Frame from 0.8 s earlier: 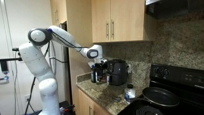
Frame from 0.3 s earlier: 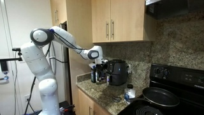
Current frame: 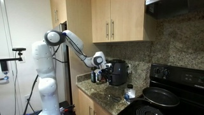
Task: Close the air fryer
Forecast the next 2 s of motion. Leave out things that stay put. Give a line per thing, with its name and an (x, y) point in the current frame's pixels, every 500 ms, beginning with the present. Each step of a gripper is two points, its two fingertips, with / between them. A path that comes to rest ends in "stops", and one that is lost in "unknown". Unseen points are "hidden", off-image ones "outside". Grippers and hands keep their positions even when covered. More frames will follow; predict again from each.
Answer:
robot gripper: (110, 81)/(108, 82) (116, 85)/(115, 85) (116, 85)/(114, 85) (115, 84)/(114, 84) (115, 83)/(113, 84)

